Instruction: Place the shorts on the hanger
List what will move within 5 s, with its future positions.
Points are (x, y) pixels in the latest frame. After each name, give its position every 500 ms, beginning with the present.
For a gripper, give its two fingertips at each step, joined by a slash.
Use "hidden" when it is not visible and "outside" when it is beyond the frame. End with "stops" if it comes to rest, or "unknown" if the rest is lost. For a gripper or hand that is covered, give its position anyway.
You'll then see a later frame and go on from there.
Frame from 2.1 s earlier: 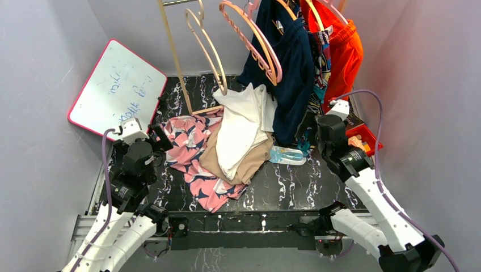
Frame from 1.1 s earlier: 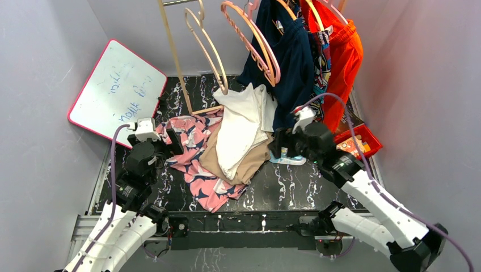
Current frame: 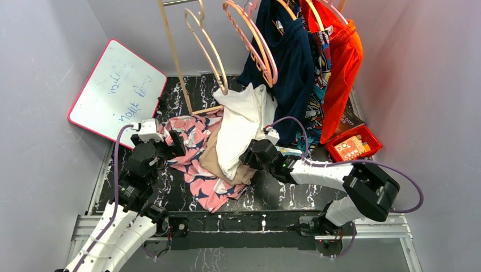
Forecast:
white shorts: (243, 125) (243, 125) (243, 124) (251, 125) (250, 146) (247, 148) (247, 148) (247, 148) (247, 148) (246, 147) (245, 143)
robot's left gripper: (157, 138)/(181, 136) (157, 138)/(181, 136) (156, 138)/(181, 136) (157, 138)/(182, 136) (159, 139)/(184, 136) (167, 142)/(191, 139) (206, 166)/(224, 166) (218, 185)/(233, 188) (215, 175)/(216, 175) (209, 174)/(211, 174) (205, 149)/(206, 149)
robot's right gripper: (240, 157)/(248, 159) (235, 153)/(241, 155) (240, 153)/(240, 153) (252, 127)/(252, 127) (230, 160)/(243, 156) (255, 169)/(271, 166) (274, 161)/(287, 166) (272, 160)/(285, 165) (270, 163)/(280, 167) (271, 168)/(275, 170) (279, 136)/(279, 136)

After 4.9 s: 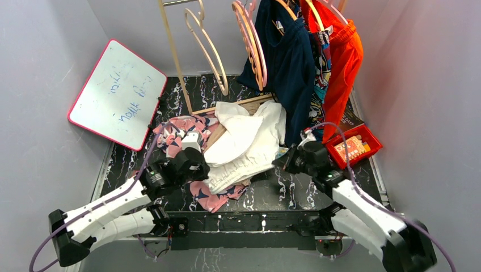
white shorts: (246, 145) (242, 125) (250, 152) stops
robot's left gripper: (208, 167)/(209, 167) (193, 126)/(195, 126) (207, 159)/(217, 160) (195, 153)/(218, 154) (218, 177)/(231, 182) (224, 176)/(241, 182) (236, 165)/(238, 165) (230, 139)/(231, 138) (210, 159)/(228, 150) (209, 161)/(225, 155) (221, 157)/(223, 157)
robot's right gripper: (274, 161)/(274, 161) (302, 116)/(302, 116) (281, 147)/(281, 147) (282, 139)/(282, 139) (287, 134)/(287, 134) (287, 136)/(287, 136) (284, 142)/(284, 142) (284, 146)/(284, 146) (282, 150)/(282, 150) stops

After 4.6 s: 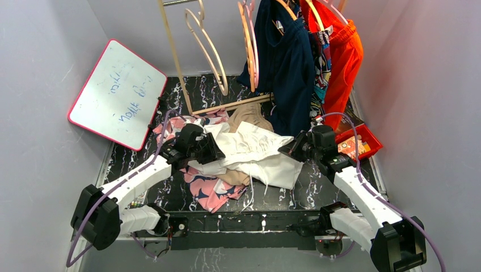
robot's left gripper: (219, 158)/(224, 156) (221, 151)/(227, 148) (202, 149)/(224, 148) (205, 160)/(223, 166) (208, 155)/(224, 160) (215, 152)/(225, 155) (219, 148)/(227, 150) (222, 145)/(223, 145) (220, 144)/(221, 144) stops
robot's right gripper: (280, 149)/(280, 149) (280, 147)/(280, 147) (280, 147)/(280, 147) (280, 147)/(280, 147) (280, 147)/(280, 147) (280, 147)/(280, 147) (281, 148)/(281, 148) (282, 150)/(282, 150) (283, 148)/(290, 151) (280, 150)/(288, 153) (276, 160)/(282, 164)

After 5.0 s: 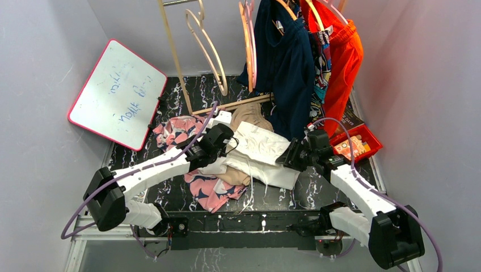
white shorts: (248, 153) (246, 129) (239, 118) (243, 138) (268, 165) (256, 175) (251, 180) stops
robot's left gripper: (218, 144)/(219, 144) (217, 134)/(218, 135) (183, 108)/(184, 109) (164, 117)/(165, 119) (178, 123)/(178, 124) (217, 137)/(219, 137) (224, 152)/(225, 152) (205, 147)/(228, 152) (217, 151)/(234, 164) (214, 163)/(230, 178) (219, 161)/(230, 171)
robot's right gripper: (277, 160)/(284, 164) (279, 144)/(279, 144) (296, 94)/(296, 94) (321, 110)/(321, 110) (309, 110)/(309, 110) (283, 121)/(283, 121) (287, 142)/(287, 142) (288, 146)/(293, 148) stops

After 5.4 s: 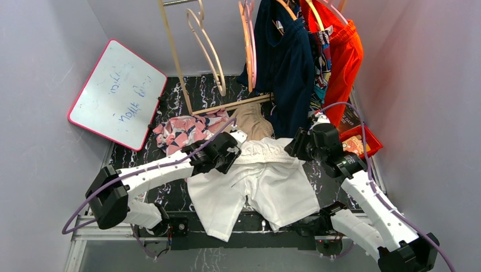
white shorts: (251, 183) (251, 183) (250, 181) (239, 182) (234, 189) (234, 189) (234, 189) (234, 189) (236, 182) (239, 172) (235, 177)
robot's left gripper: (224, 161)/(228, 165) (226, 155)/(227, 156) (225, 152)/(226, 152) (218, 139)/(219, 139) (193, 136)/(194, 137) (219, 145)/(220, 146) (216, 137)/(217, 137) (212, 137)/(214, 137) (209, 139)/(210, 139) (210, 138)/(211, 138) (202, 140)/(203, 141)
robot's right gripper: (286, 148)/(293, 150) (287, 155)/(298, 159) (282, 156)/(288, 161) (286, 127)/(286, 127) (283, 132)/(287, 131) (257, 168)/(265, 167) (225, 188)/(237, 183) (212, 182)/(225, 178) (240, 171)/(240, 171) (273, 119)/(273, 119) (272, 123)/(272, 123)

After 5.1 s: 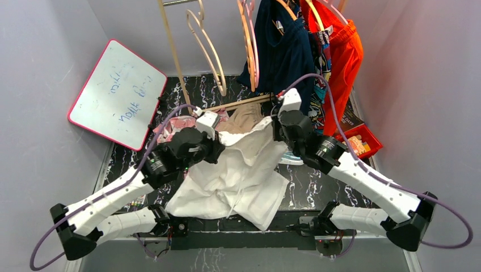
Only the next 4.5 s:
beige plastic hanger: (208, 47) (208, 47) (208, 47) (208, 47) (208, 47) (208, 47) (208, 46) (207, 46) (197, 45) (195, 45)
robot's left gripper: (223, 145)/(224, 145) (212, 142)/(213, 142) (207, 158)/(221, 156) (197, 153)/(218, 151) (170, 135)/(195, 136) (171, 144)/(196, 145) stops
robot's right gripper: (273, 122)/(273, 122) (278, 130)/(278, 130) (270, 155)/(275, 155) (266, 144)/(280, 141) (266, 85)/(280, 79) (231, 58)/(244, 54) (205, 56)/(220, 49) (208, 59)/(215, 57) stops

